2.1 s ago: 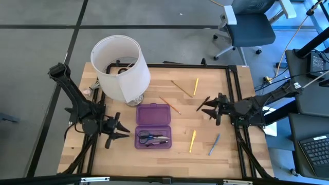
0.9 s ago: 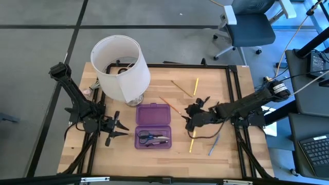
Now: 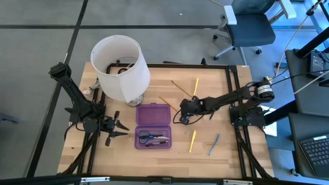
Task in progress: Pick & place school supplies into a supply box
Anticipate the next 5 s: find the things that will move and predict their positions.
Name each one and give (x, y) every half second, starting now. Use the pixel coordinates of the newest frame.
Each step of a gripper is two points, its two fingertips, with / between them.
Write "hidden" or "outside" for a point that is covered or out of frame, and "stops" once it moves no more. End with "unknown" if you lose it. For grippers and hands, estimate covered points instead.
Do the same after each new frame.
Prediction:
orange pencil: (170, 105) (170, 105) (170, 105) (170, 105) (170, 105) (171, 105) (173, 105) (175, 105) (173, 107) (175, 109) (179, 110)
robot's right gripper: (181, 113)/(184, 108) (179, 113)/(182, 108) (178, 115)/(182, 110) (180, 113)/(181, 111) (181, 114)/(182, 113) (182, 114)/(182, 113) (182, 113)/(183, 113) (185, 112)/(185, 112) (185, 114)/(185, 113) (188, 119)/(188, 118) (195, 121)/(195, 120)

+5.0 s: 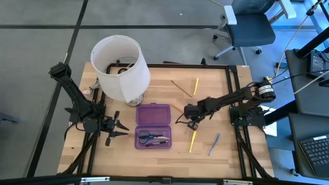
orange pencil: (179, 110) (181, 113) (182, 115) (184, 117) (184, 116) (184, 118) (183, 119) (178, 118) (165, 128) (158, 132) (157, 132)
robot's left gripper: (129, 131)/(128, 134) (129, 131)/(128, 134) (129, 131)/(128, 134) (129, 131)/(128, 134) (129, 131)/(128, 134) (129, 131)/(128, 134) (129, 131)/(128, 134) (132, 125)/(132, 128) (141, 126)/(140, 131) (156, 134)/(156, 139) (158, 132)/(158, 137)
robot's right gripper: (195, 121)/(195, 120) (200, 124)/(201, 123) (199, 125)/(200, 122) (199, 124)/(199, 123) (200, 123)/(200, 123) (200, 125)/(200, 124) (203, 127)/(203, 126) (194, 126)/(194, 125) (172, 135)/(172, 135) (165, 137)/(165, 136) (165, 137)/(165, 136)

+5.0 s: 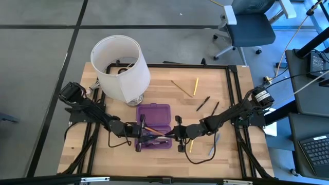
orange pencil: (157, 132) (156, 134) (153, 134) (153, 135) (152, 136) (153, 138) (154, 140) stops
robot's left gripper: (158, 132)/(158, 137) (158, 133)/(158, 135) (159, 135)/(158, 136) (156, 137)/(156, 137) (151, 134)/(152, 134) (151, 135)/(151, 136) (151, 135)/(151, 137) (152, 133)/(152, 135) (146, 146)/(145, 148) (145, 143)/(144, 145) (145, 143)/(144, 145)
robot's right gripper: (165, 137)/(165, 136) (165, 137)/(165, 136) (174, 138)/(174, 134) (178, 136)/(178, 132) (179, 136)/(179, 132) (179, 136)/(179, 132) (179, 136)/(179, 132) (190, 136)/(191, 133) (190, 143)/(191, 140) (191, 144)/(193, 142) (191, 143)/(194, 141)

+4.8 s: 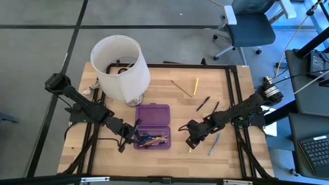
yellow pen: (193, 141) (193, 141) (193, 141) (193, 141) (195, 141) (196, 139) (195, 139) (190, 135) (191, 135) (187, 133) (167, 132)
robot's left gripper: (145, 143)/(144, 145) (146, 142)/(145, 144) (145, 142)/(145, 144) (145, 142)/(145, 143) (145, 142)/(145, 143) (145, 142)/(145, 143) (146, 140)/(146, 141) (148, 135)/(148, 136) (148, 134)/(148, 136) (150, 133)/(149, 134) (155, 127)/(155, 132)
robot's right gripper: (191, 144)/(193, 142) (189, 141)/(195, 137) (190, 143)/(197, 140) (190, 142)/(195, 139) (194, 140)/(197, 138) (196, 140)/(197, 138) (194, 139)/(195, 138) (188, 135)/(189, 133) (190, 134)/(190, 133) (184, 132)/(184, 131) (165, 133)/(165, 131)

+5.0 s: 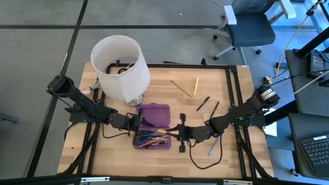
yellow pen: (167, 132) (165, 132) (164, 130) (162, 128) (161, 128) (159, 131) (155, 135) (151, 138) (148, 139) stops
robot's left gripper: (155, 127)/(155, 132) (160, 129)/(158, 136) (160, 125)/(159, 132) (161, 124)/(160, 131) (161, 127)/(160, 130) (163, 129)/(162, 131) (162, 135)/(162, 137) (155, 138)/(155, 140) (152, 134)/(152, 136) stops
robot's right gripper: (165, 133)/(165, 131) (164, 133)/(164, 131) (164, 131)/(164, 129) (162, 128)/(163, 127) (162, 133)/(162, 131) (169, 134)/(169, 131) (177, 133)/(177, 130) (178, 133)/(178, 130) (178, 133)/(178, 130) (178, 133)/(178, 130) (186, 136)/(187, 134)

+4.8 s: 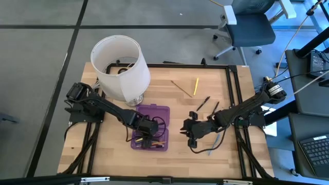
light blue pen: (214, 144) (214, 144) (214, 144) (214, 144) (214, 144) (214, 144) (214, 144) (214, 144) (214, 142) (210, 139) (209, 138)
robot's left gripper: (152, 135)/(153, 137) (156, 135)/(156, 139) (161, 135)/(160, 139) (161, 136)/(160, 140) (161, 133)/(161, 137) (161, 133)/(161, 137) (162, 133)/(161, 137) (162, 133)/(161, 137) (163, 133)/(162, 137) (162, 135)/(161, 139) (162, 136)/(161, 140)
robot's right gripper: (180, 133)/(181, 131) (199, 138)/(200, 135) (213, 142)/(213, 140) (215, 142)/(215, 139) (213, 142)/(214, 139) (215, 143)/(216, 135) (217, 143)/(217, 135) (217, 143)/(216, 136) (214, 142)/(214, 138) (210, 140)/(211, 138) (209, 140)/(210, 139)

